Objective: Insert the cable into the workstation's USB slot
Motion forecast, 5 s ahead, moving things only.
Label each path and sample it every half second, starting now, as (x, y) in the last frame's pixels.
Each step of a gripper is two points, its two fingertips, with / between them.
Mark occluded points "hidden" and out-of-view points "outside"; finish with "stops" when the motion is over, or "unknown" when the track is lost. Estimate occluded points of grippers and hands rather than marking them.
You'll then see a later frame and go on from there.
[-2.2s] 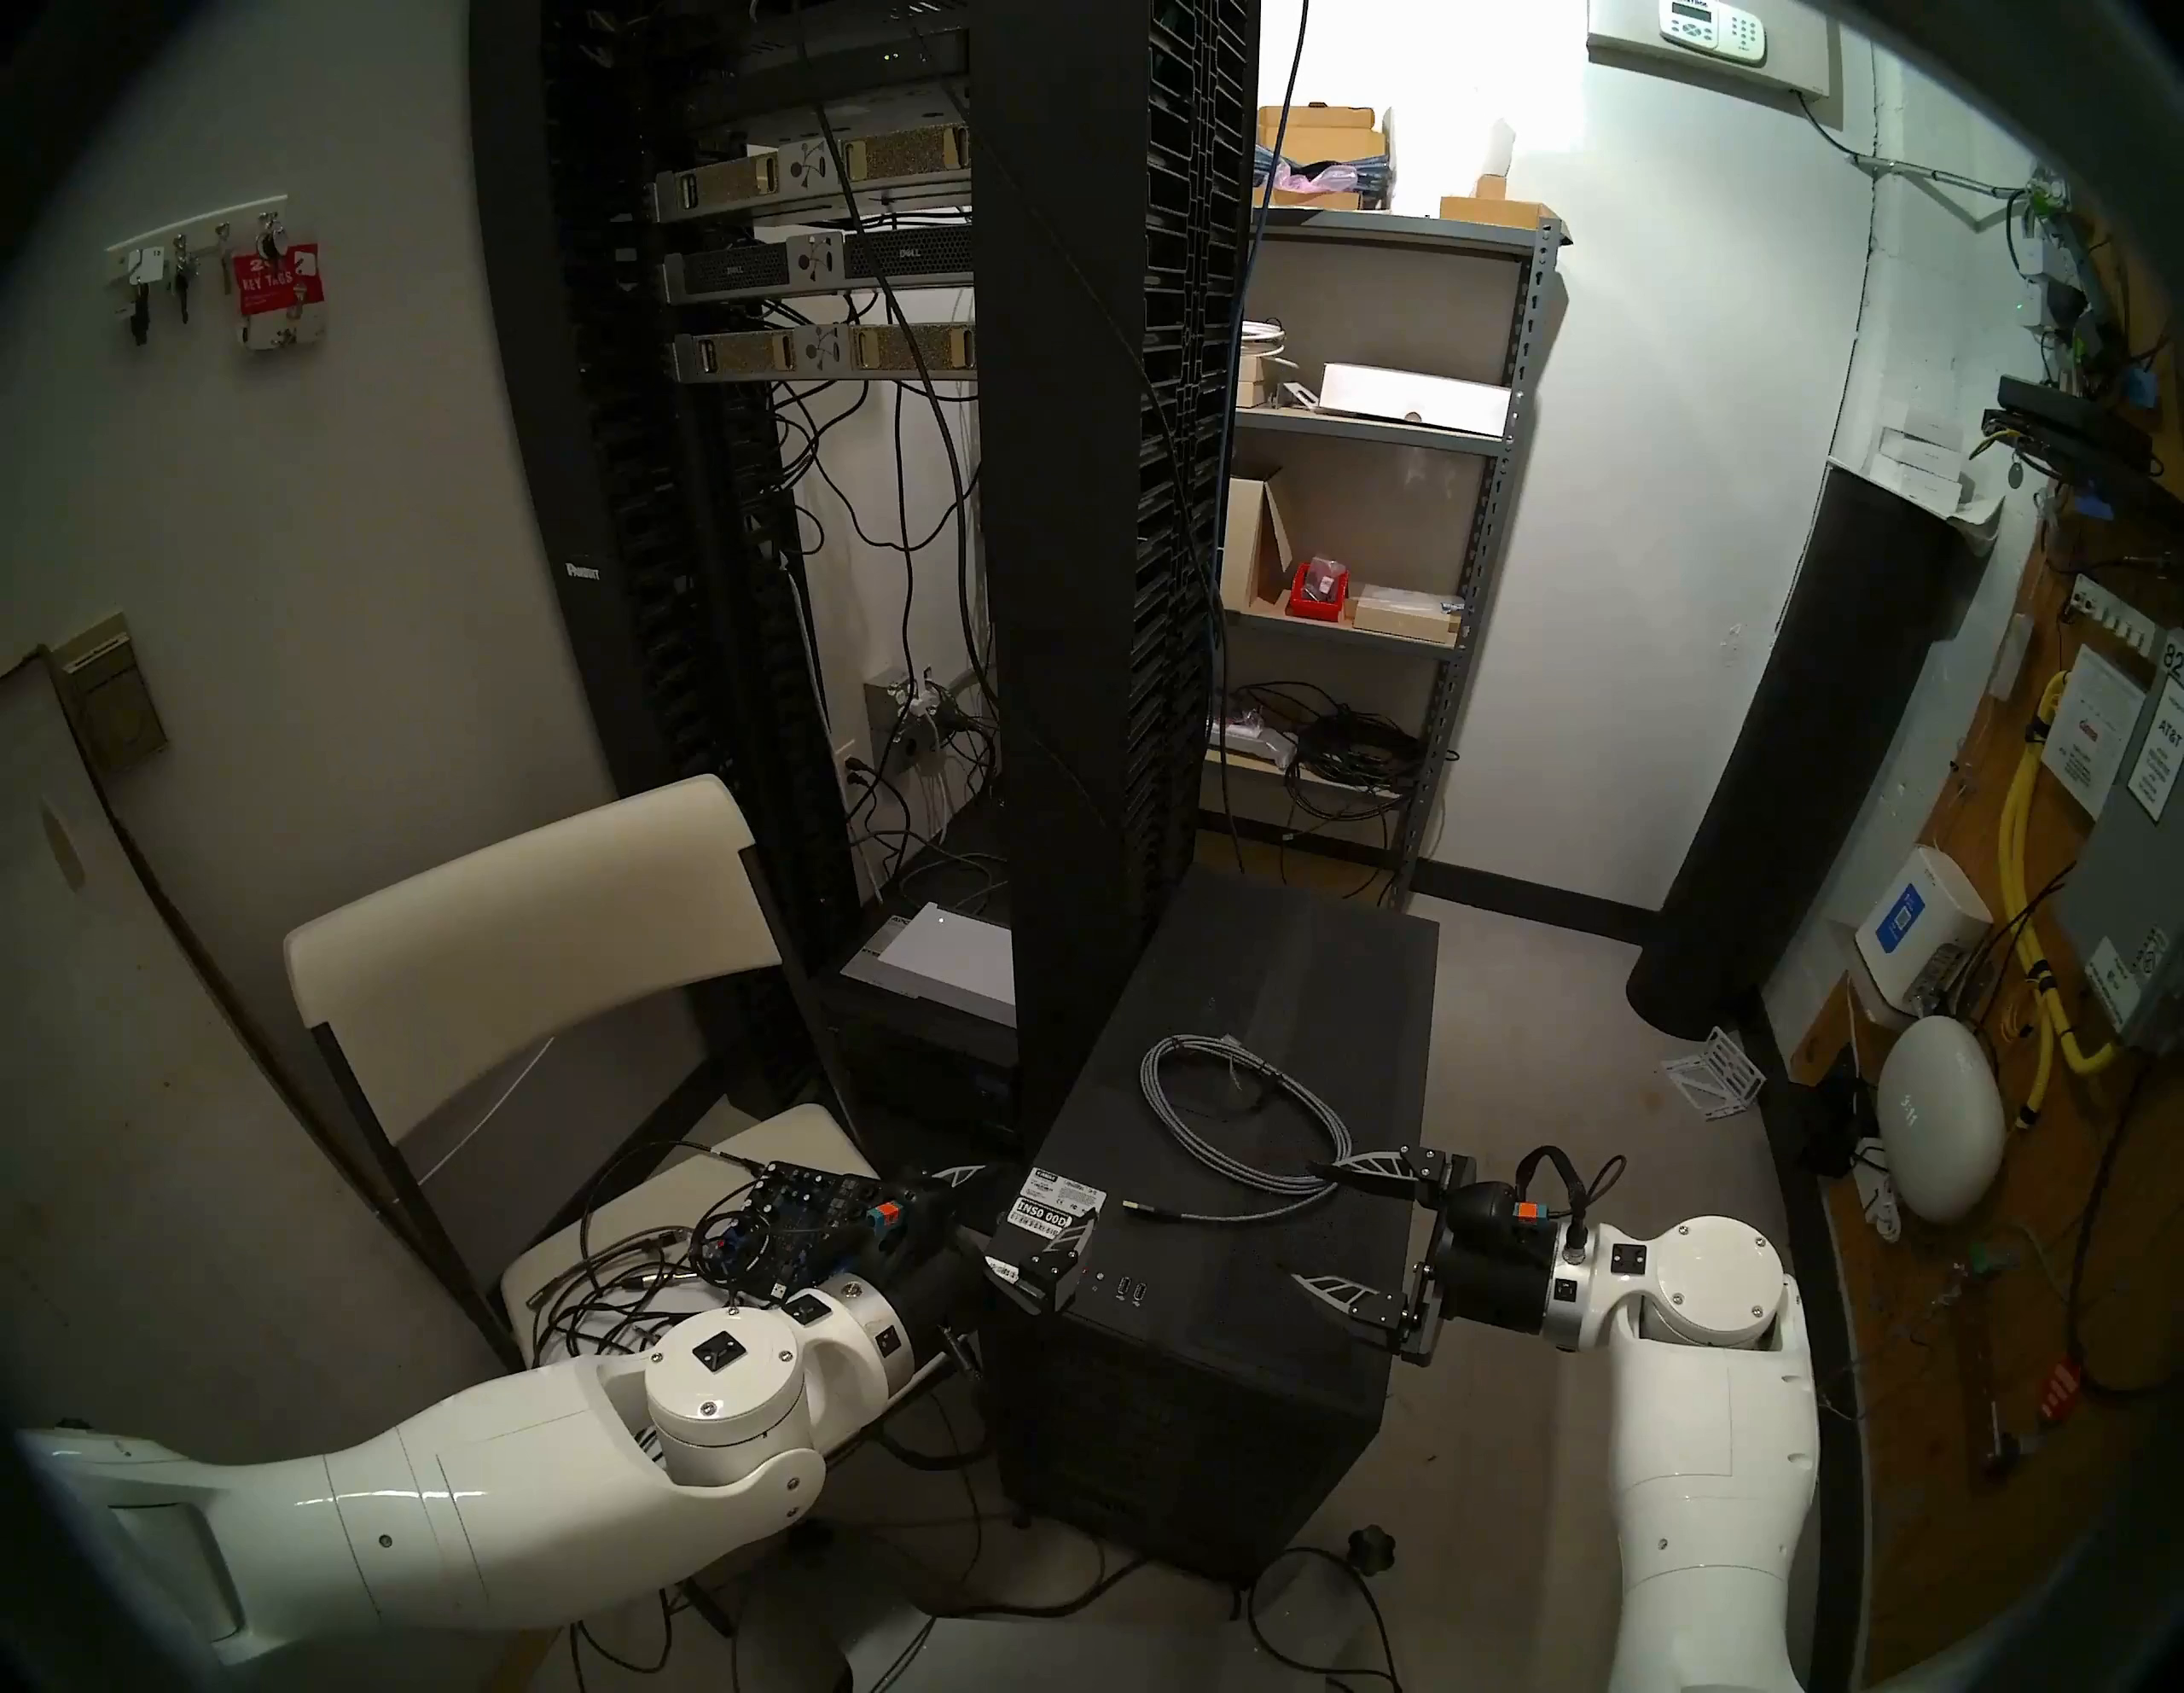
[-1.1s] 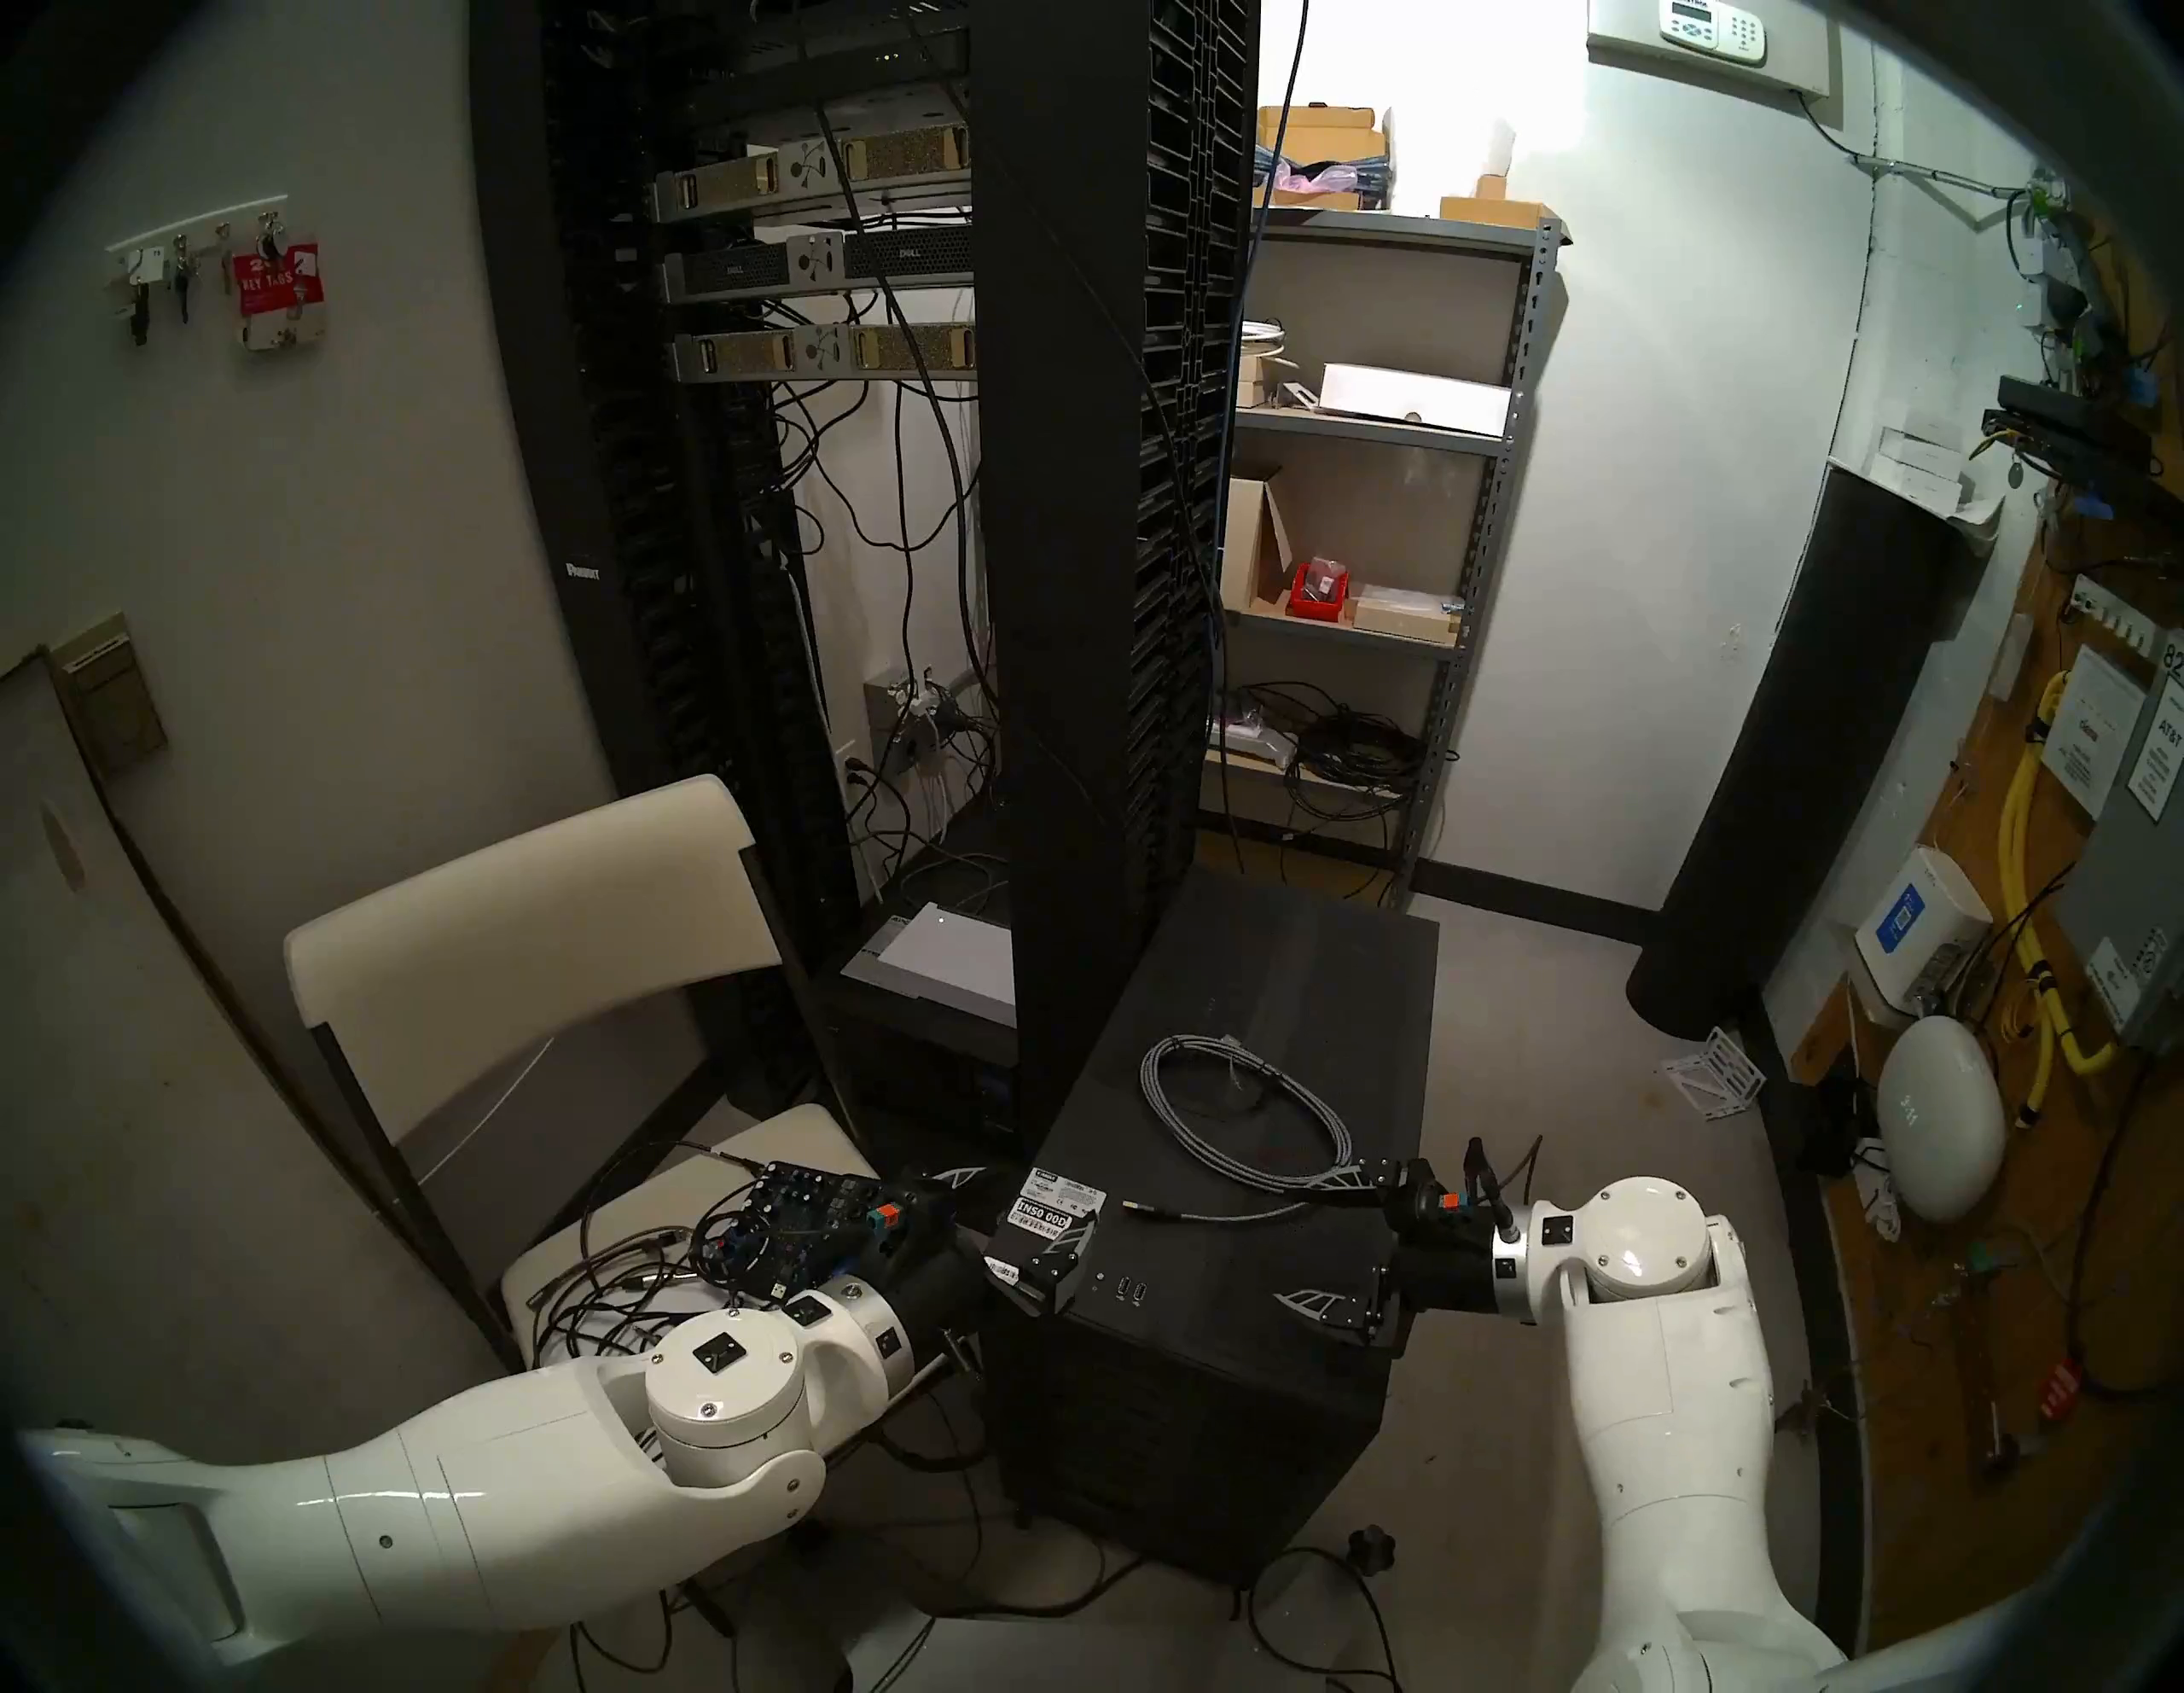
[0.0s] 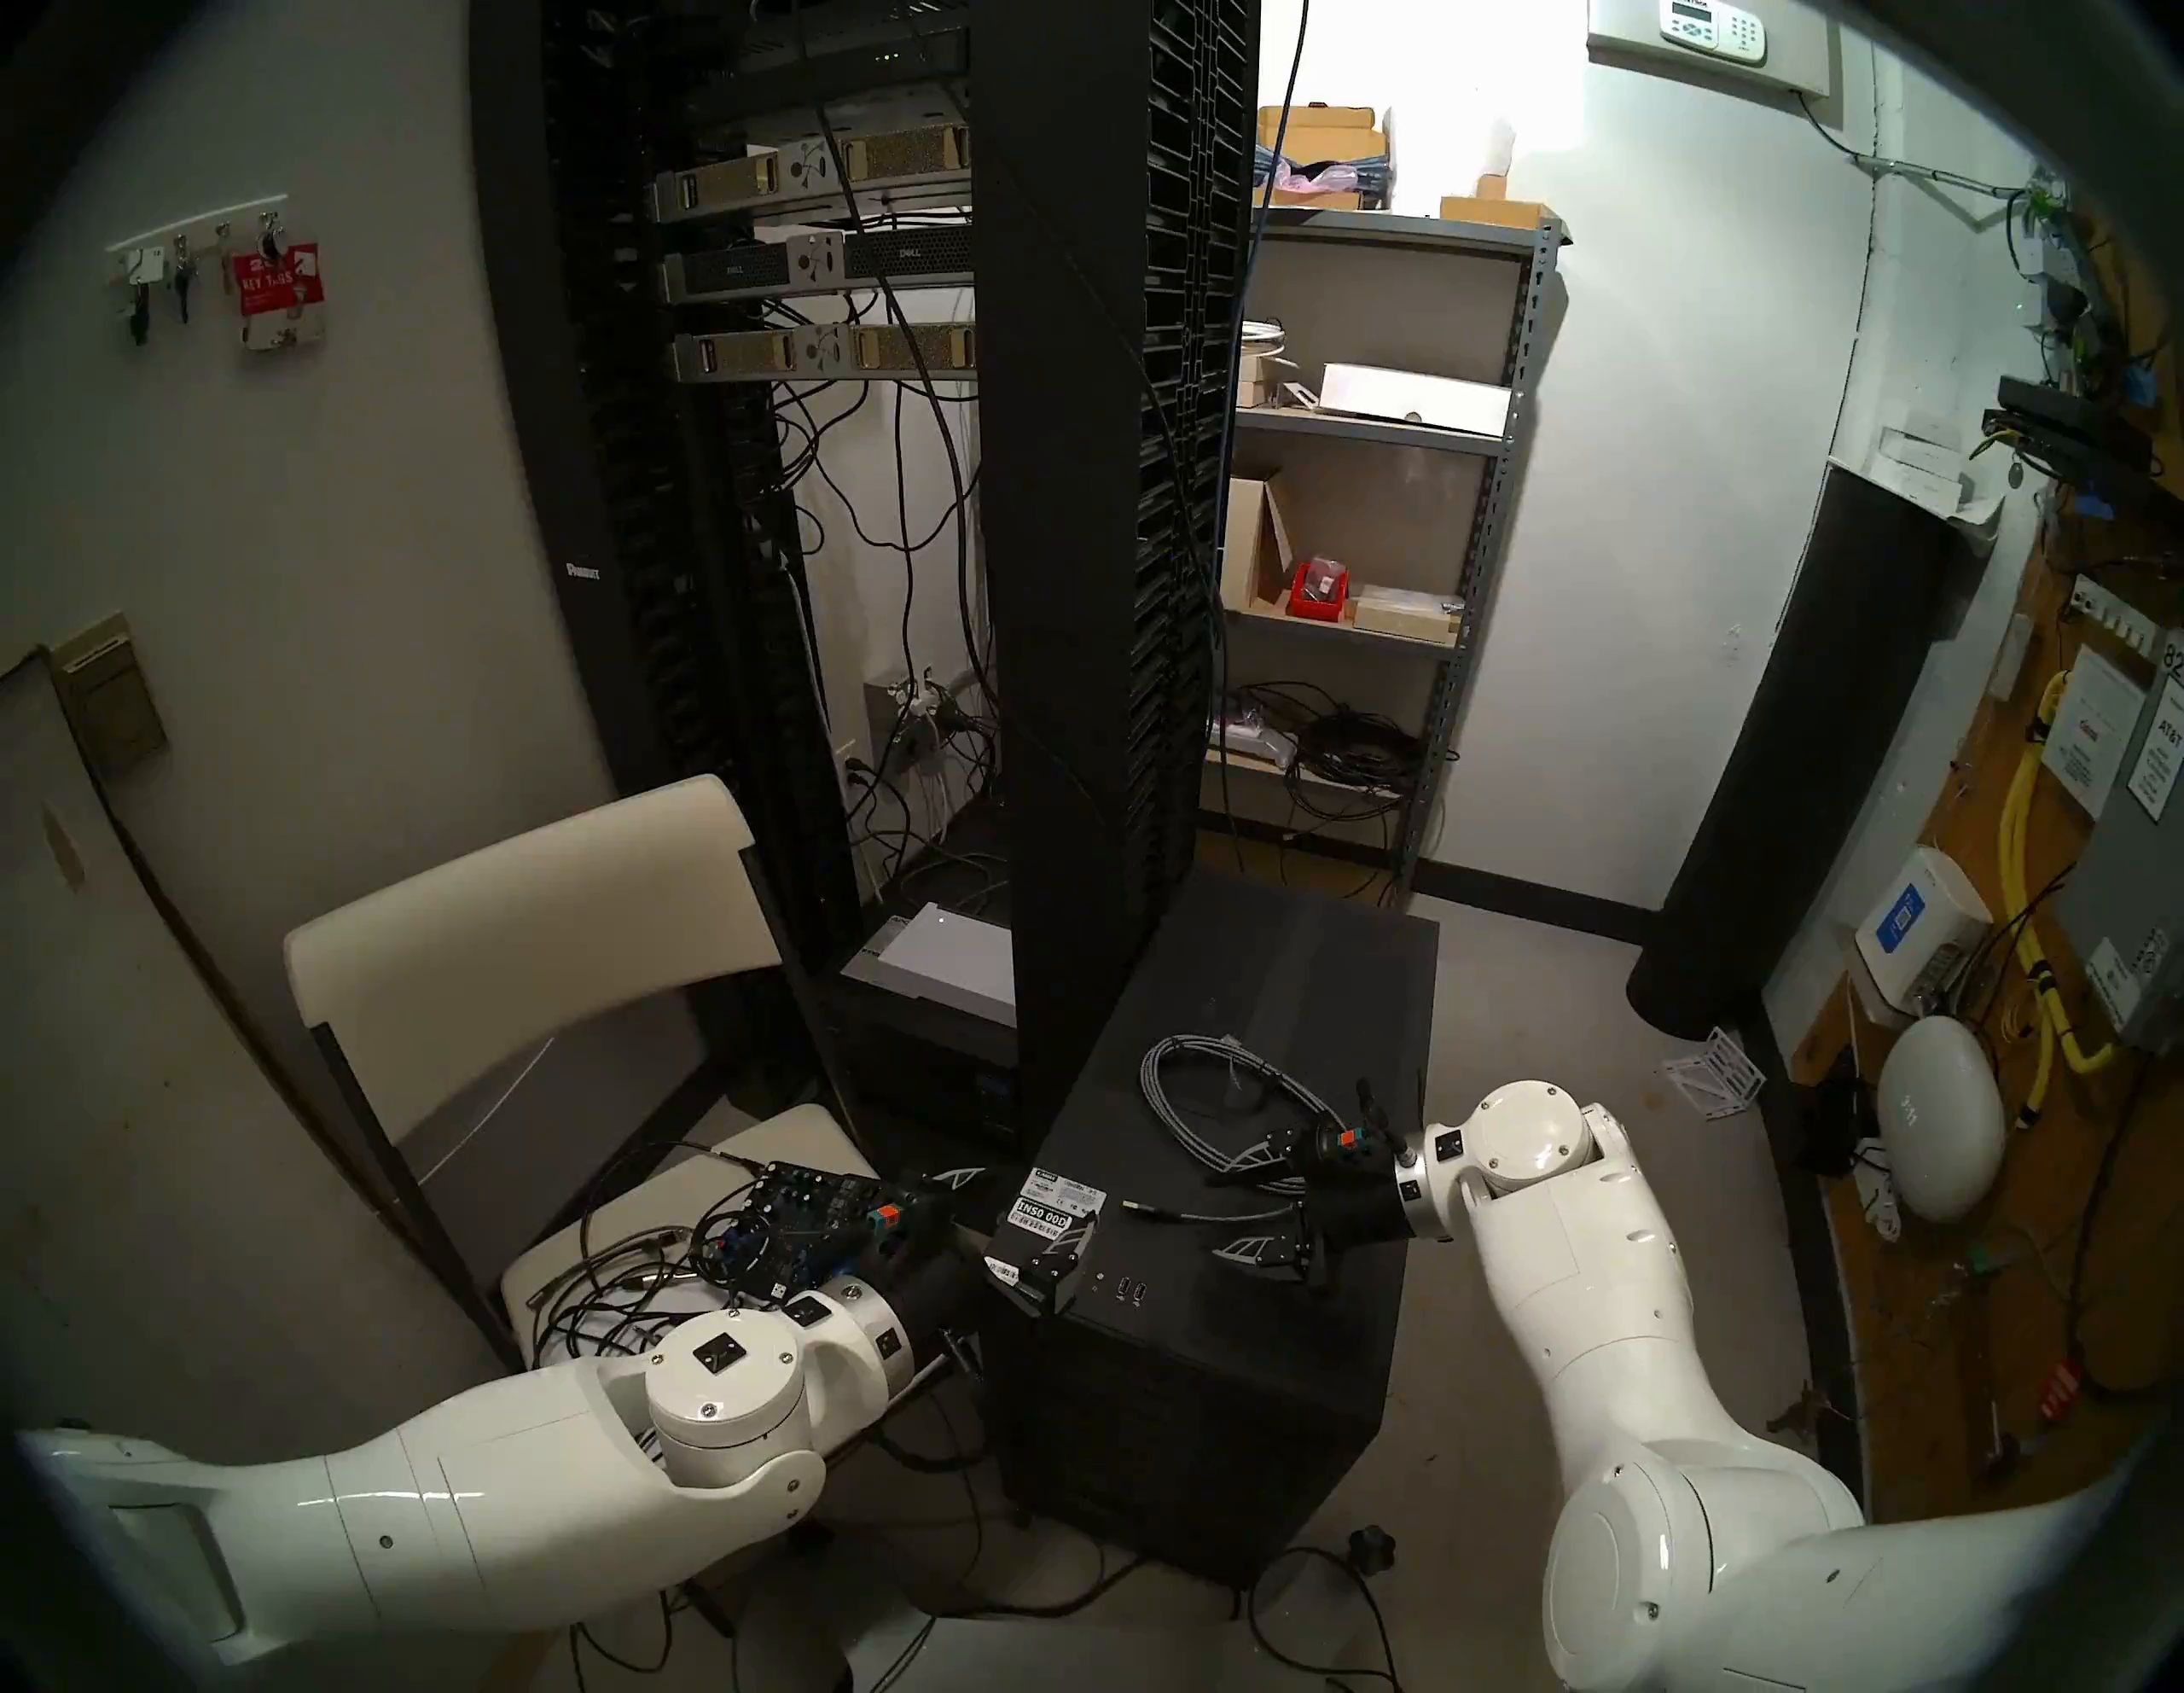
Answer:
robot's left gripper: (1002, 1175)/(1087, 1216) (1002, 1175)/(1087, 1216) (1002, 1175)/(1087, 1217) (1002, 1175)/(1087, 1217) (1002, 1175)/(1087, 1217) (1002, 1175)/(1087, 1217) (1002, 1175)/(1087, 1217) (1002, 1175)/(1087, 1217) (1023, 1199)/(1107, 1239) (1087, 1220)/(1171, 1239) (1115, 1264)/(1201, 1275)
robot's right gripper: (1216, 1181)/(1208, 1244) (1190, 1197)/(1187, 1247) (1179, 1195)/(1176, 1246) (1183, 1192)/(1182, 1242) (1187, 1194)/(1187, 1217) (1201, 1209)/(1201, 1212) (1220, 1164)/(1219, 1166) (1223, 1186)/(1222, 1188) (1226, 1202)/(1225, 1206) (1241, 1222)/(1239, 1226) (1237, 1235)/(1236, 1238)

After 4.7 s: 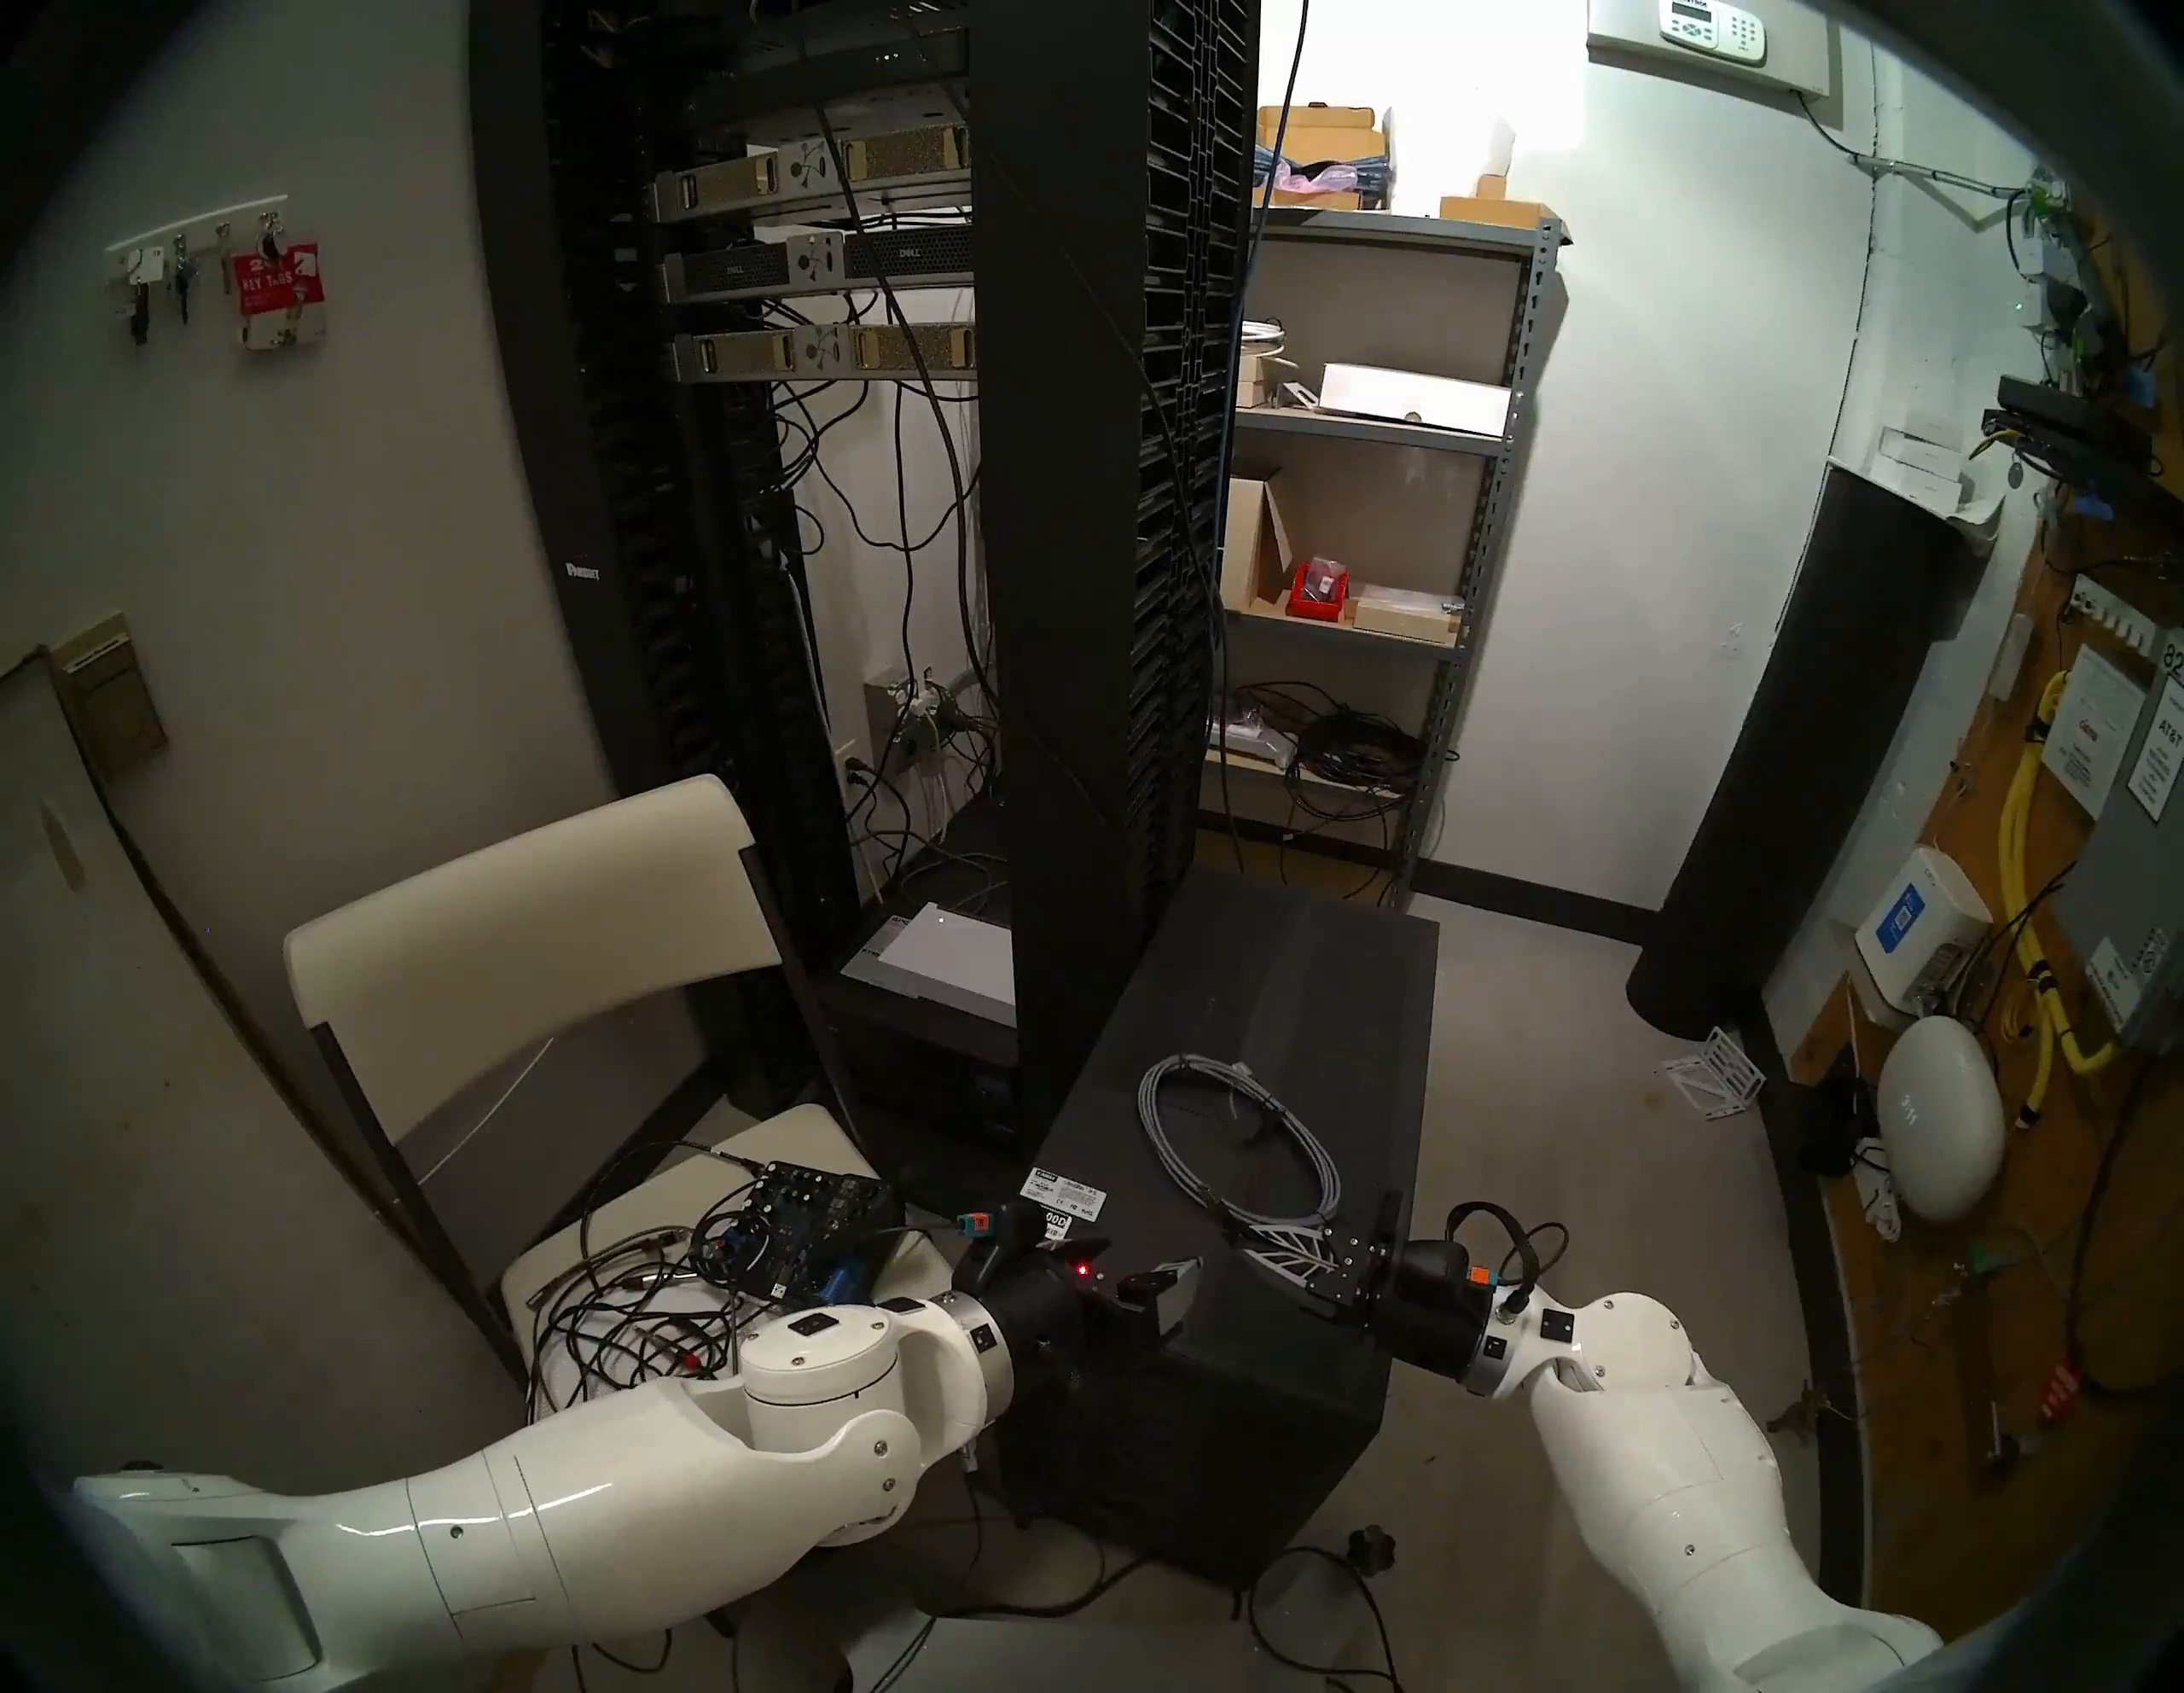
robot's left gripper: (1102, 1244)/(1187, 1259) (1117, 1244)/(1202, 1249) (1145, 1248)/(1232, 1251) (1149, 1213)/(1244, 1225) (1148, 1209)/(1246, 1231) (1137, 1191)/(1236, 1214) (1099, 1188)/(1192, 1222) (1040, 1158)/(1131, 1185) (1034, 1149)/(1126, 1179) (1040, 1118)/(1130, 1174) (1046, 1134)/(1129, 1219)
robot's right gripper: (1241, 1230)/(1239, 1233) (1235, 1236)/(1234, 1239) (1229, 1228)/(1228, 1232) (1221, 1227)/(1219, 1230) (1217, 1229)/(1216, 1233) (1222, 1252)/(1221, 1256) (1246, 1243)/(1245, 1247) (1276, 1196)/(1274, 1200) (1250, 1226)/(1249, 1230) (1264, 1250)/(1263, 1253) (1281, 1214)/(1280, 1218)

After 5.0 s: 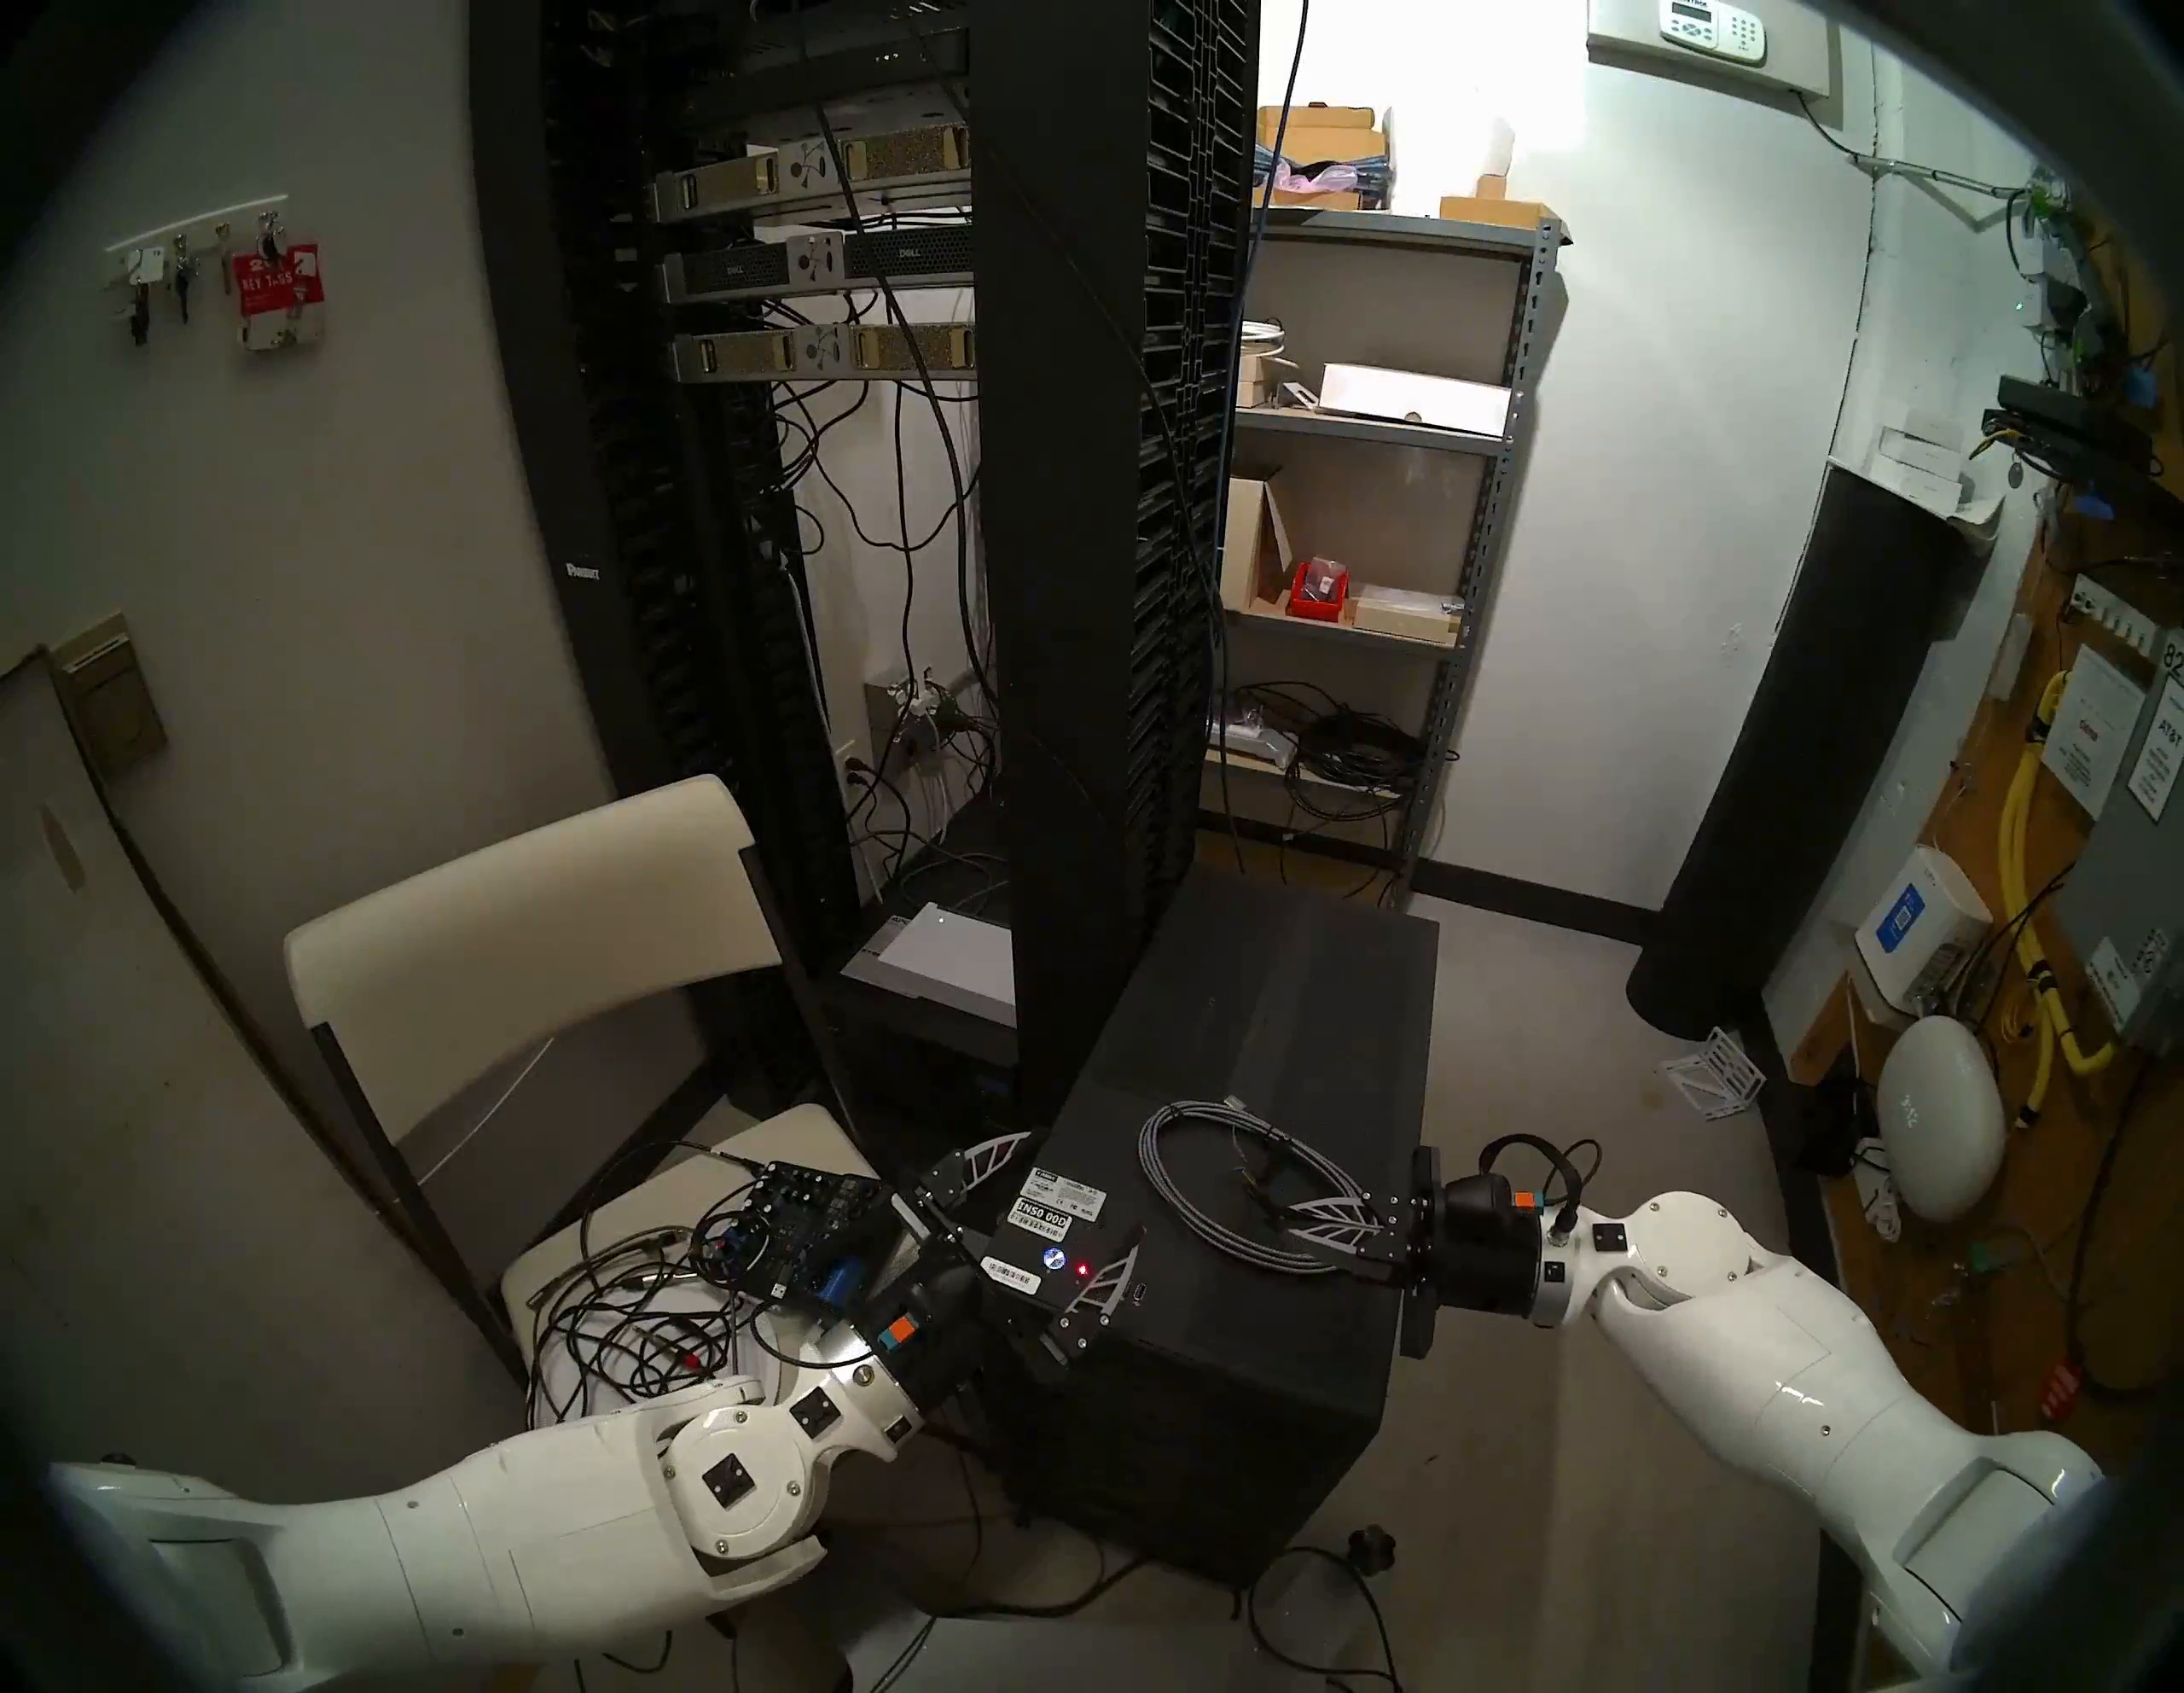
robot's left gripper: (1046, 1134)/(1129, 1219) (1128, 1129)/(1200, 1237) (1159, 1135)/(1206, 1238) (1169, 1131)/(1203, 1220) (1198, 1181)/(1209, 1255) (1199, 1156)/(1204, 1219) (1208, 1153)/(1213, 1212) (1203, 1174)/(1205, 1215) stops
robot's right gripper: (1281, 1214)/(1280, 1218) (1255, 1198)/(1254, 1202) (1249, 1175)/(1248, 1178) (1234, 1193)/(1233, 1196) (1219, 1194)/(1219, 1197) (1212, 1208)/(1211, 1211) stops

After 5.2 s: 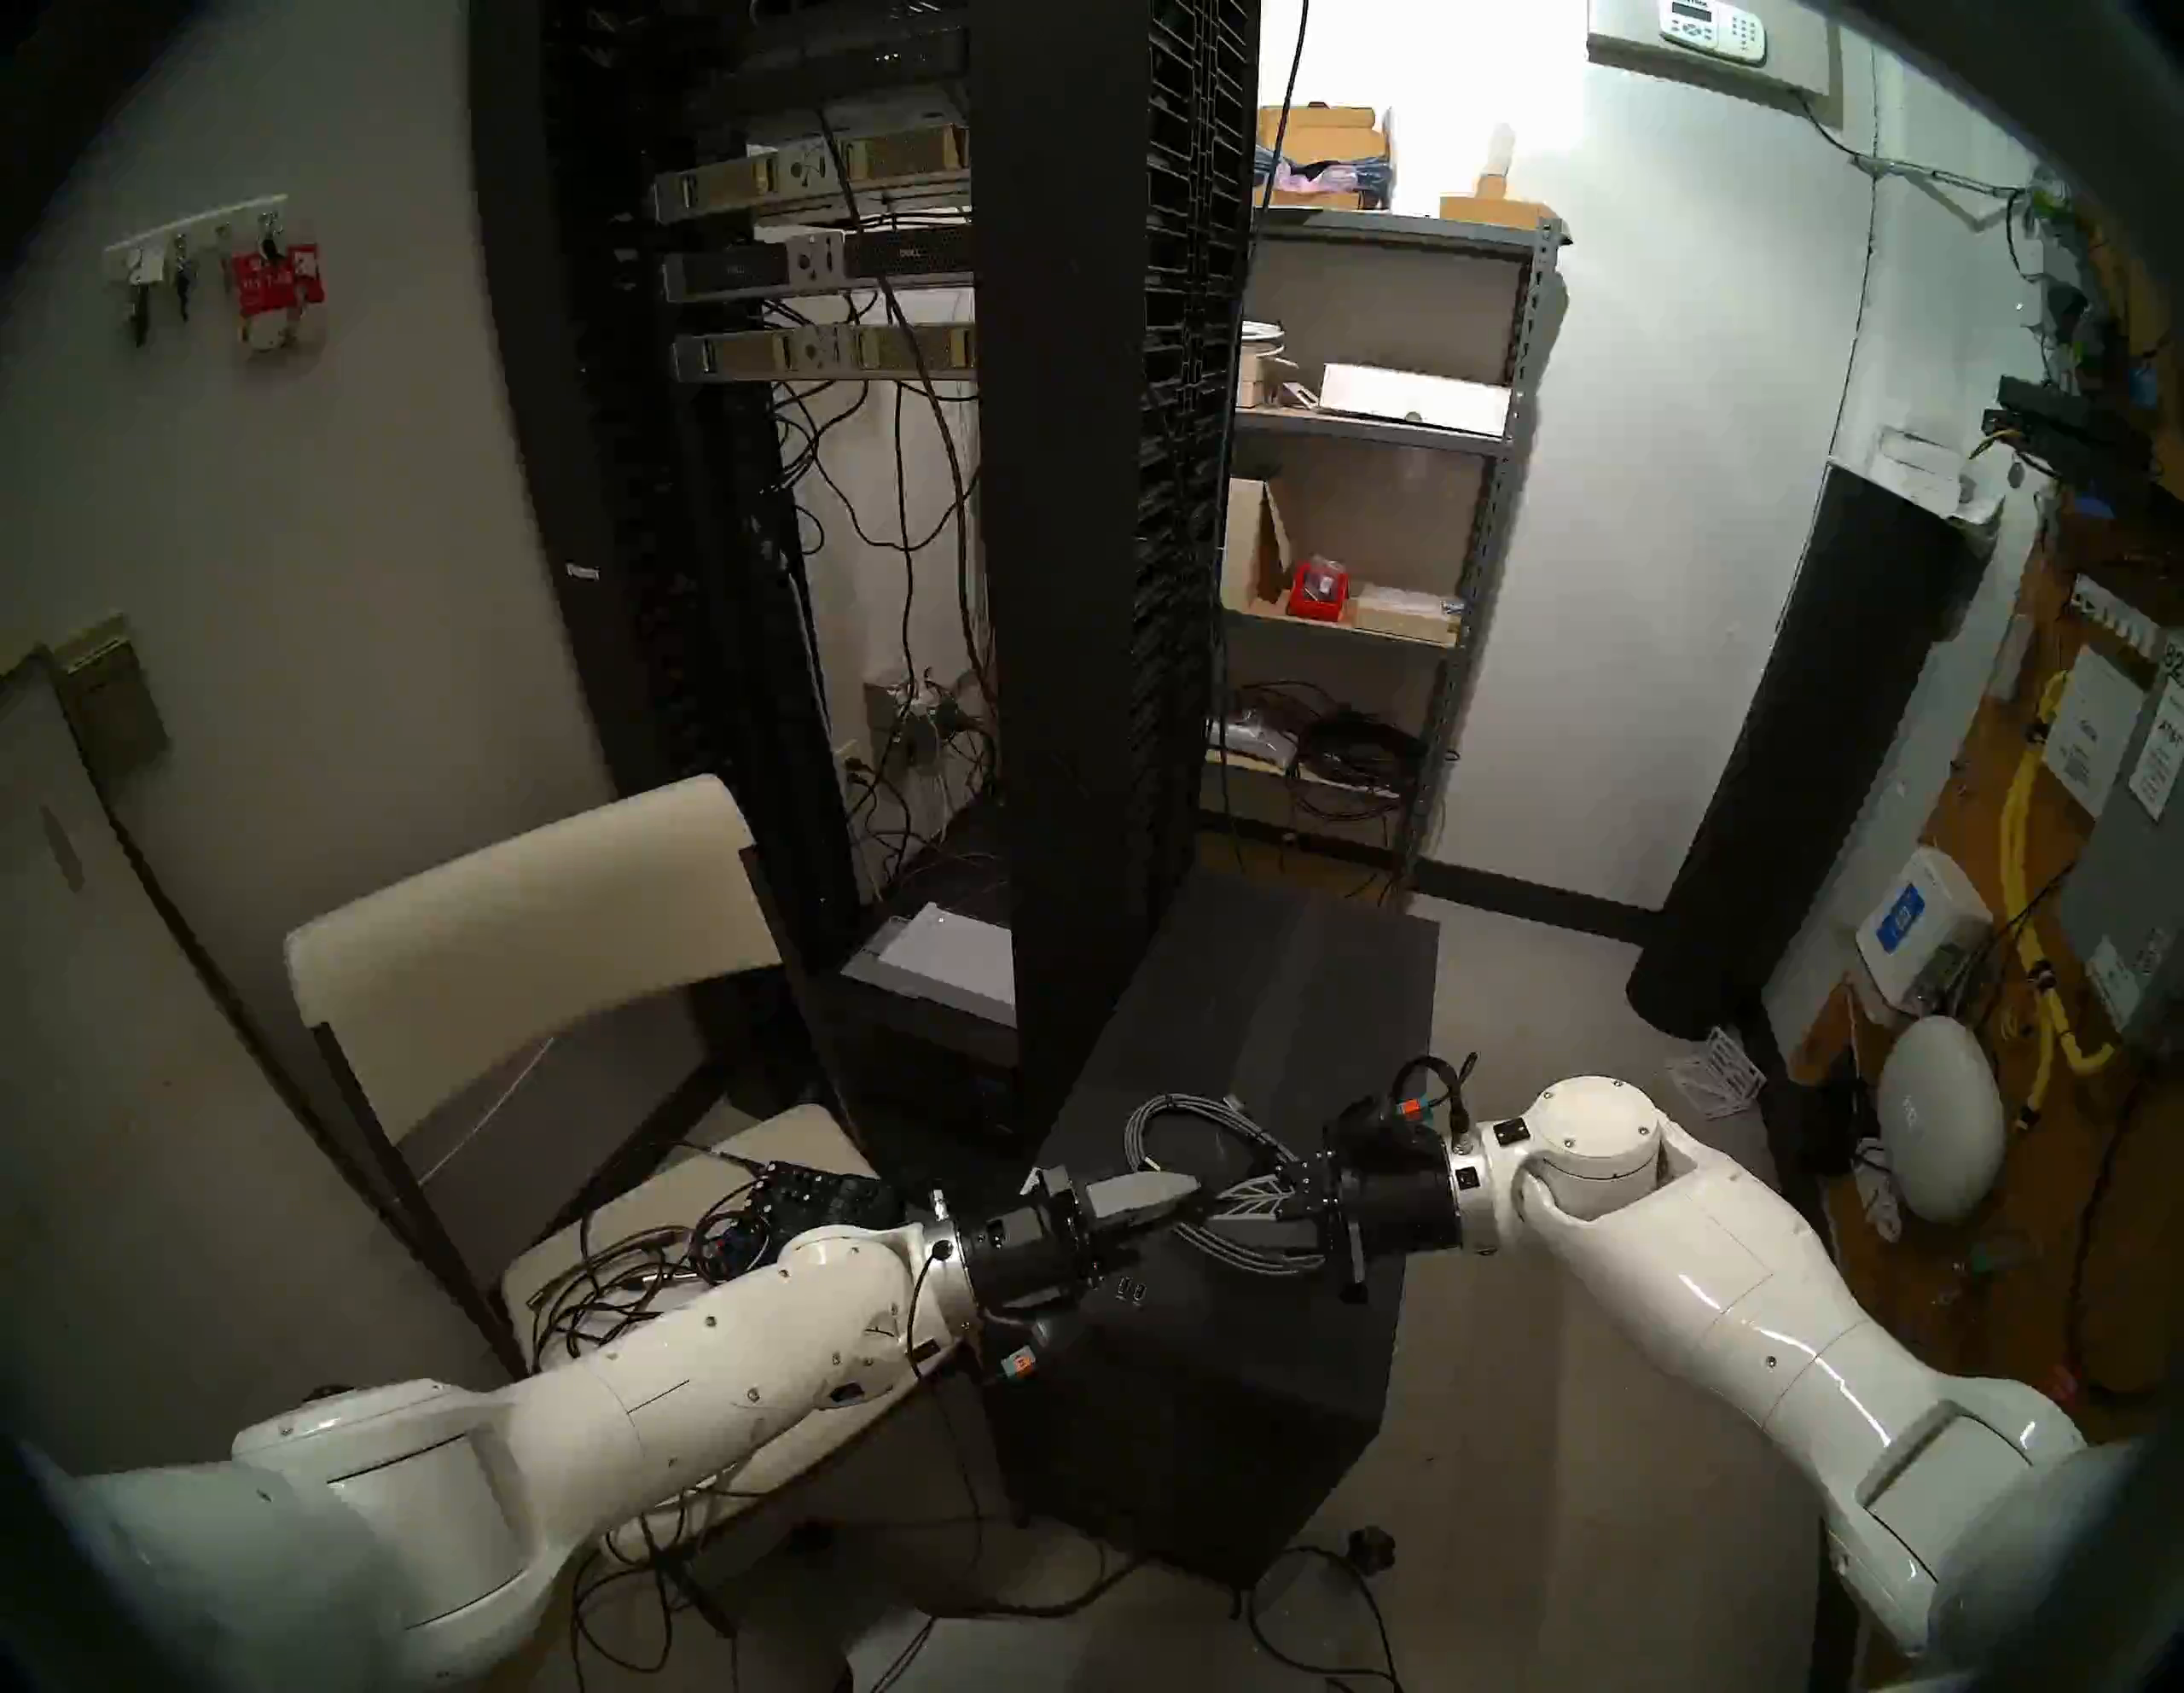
coiled gray USB cable: (1232, 1184) (1228, 1188) (1232, 1205) (1235, 1225) (1235, 1242) (1244, 1242) (1260, 1236) (1267, 1234) (1260, 1227) (1236, 1213) (1212, 1199)
robot's left gripper: (1201, 1175)/(1201, 1199) (1197, 1186)/(1197, 1192) (1199, 1193)/(1200, 1199) (1198, 1193)/(1200, 1199) (1190, 1198)/(1193, 1205) (1215, 1186)/(1218, 1193) (1250, 1154)/(1253, 1160) (1233, 1157)/(1235, 1163) (1244, 1144)/(1247, 1151) (1230, 1149)/(1233, 1156) (1221, 1156)/(1224, 1163)
robot's right gripper: (1204, 1210)/(1204, 1213) (1202, 1209)/(1202, 1212) (1206, 1202)/(1202, 1247) (1230, 1185)/(1222, 1257) (1296, 1146)/(1278, 1224) (1301, 1149)/(1284, 1229) (1339, 1142)/(1329, 1182) (1322, 1228)/(1322, 1232) (1264, 1313)/(1264, 1317) (1204, 1327)/(1204, 1331) (1176, 1314)/(1176, 1317)

